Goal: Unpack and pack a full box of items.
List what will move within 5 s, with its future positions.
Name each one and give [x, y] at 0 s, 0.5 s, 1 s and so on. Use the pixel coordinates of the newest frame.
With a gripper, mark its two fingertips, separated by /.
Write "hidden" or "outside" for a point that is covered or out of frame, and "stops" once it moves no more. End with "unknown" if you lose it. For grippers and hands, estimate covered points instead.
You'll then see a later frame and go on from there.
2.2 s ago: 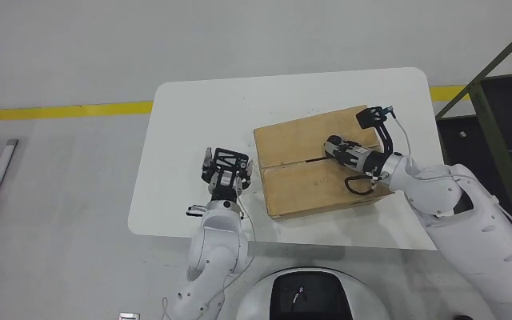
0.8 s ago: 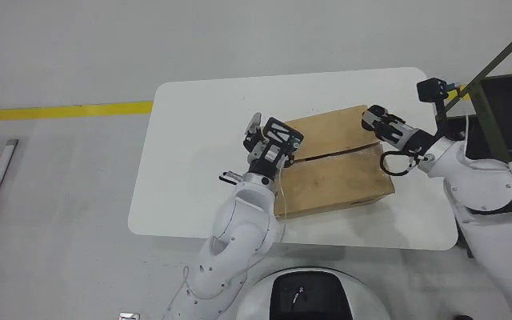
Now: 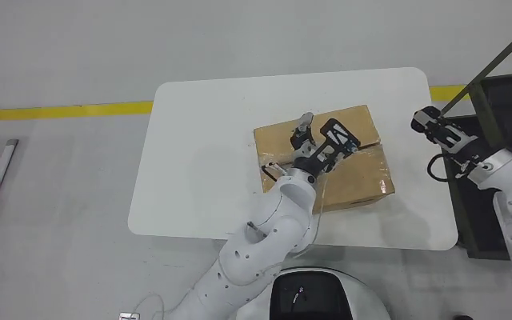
robot's left gripper: [301, 113]/[342, 152] [324, 109]/[364, 151] [270, 113]/[323, 145] [199, 147]/[255, 157] [192, 160]/[247, 165] stops
robot's right gripper: [414, 114]/[415, 114] [431, 118]/[431, 118] [397, 135]/[405, 132] [342, 171]/[355, 151] [331, 188]/[353, 144] [324, 196]/[346, 144] [312, 174]/[320, 147] [309, 162]/[311, 151] [322, 135]/[322, 134] [346, 126]/[346, 125] [364, 132]/[365, 132]

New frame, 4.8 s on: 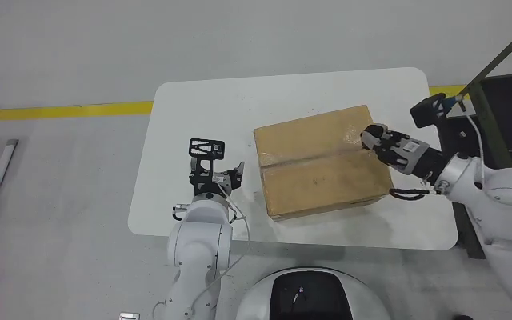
robot's left gripper: [192, 160]/[247, 165] [193, 161]/[247, 167] [224, 152]/[239, 154] [267, 152]/[267, 152] [285, 149]/[285, 150] [292, 156]/[292, 156] [287, 153]/[294, 156] [288, 155]/[291, 155] [289, 154]/[290, 155] [266, 145]/[307, 163] [195, 153]/[251, 159]
robot's right gripper: [360, 135]/[360, 134] [361, 140]/[362, 140] [369, 145]/[369, 145] [367, 149]/[368, 149] [370, 149]/[370, 149] [370, 148]/[371, 147] [374, 147]/[374, 147] [374, 149]/[378, 147] [390, 144]/[397, 141] [419, 133]/[420, 132] [358, 145]/[359, 145]

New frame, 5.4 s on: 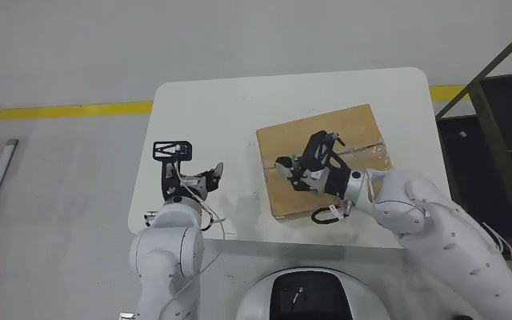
brown cardboard box: [325, 162] [325, 162] [325, 162] [325, 162] [325, 162] [325, 162] [324, 162] [321, 164] [314, 166] [309, 167] [309, 167]
robot's left gripper: [169, 166]/[226, 166] [169, 166]/[226, 166] [169, 166]/[226, 166] [169, 166]/[226, 166] [169, 166]/[226, 166] [169, 166]/[226, 166] [169, 166]/[226, 166] [169, 166]/[226, 166] [164, 155]/[226, 157] [156, 153]/[223, 161] [156, 153]/[223, 161]
robot's right gripper: [275, 163]/[276, 163] [287, 163]/[288, 162] [341, 149]/[341, 149] [398, 130]/[399, 130] [266, 166]/[266, 165] [308, 152]/[309, 152] [419, 128]/[420, 128] [372, 183]/[372, 183] [435, 139]/[436, 138] [424, 157]/[462, 135] [415, 171]/[484, 132]

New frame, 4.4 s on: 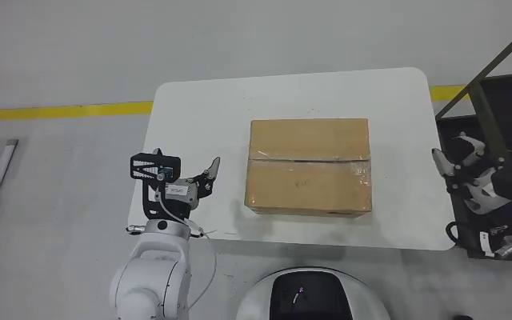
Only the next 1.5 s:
robot's right gripper: [431, 151]/[452, 139] [415, 171]/[484, 132] stops

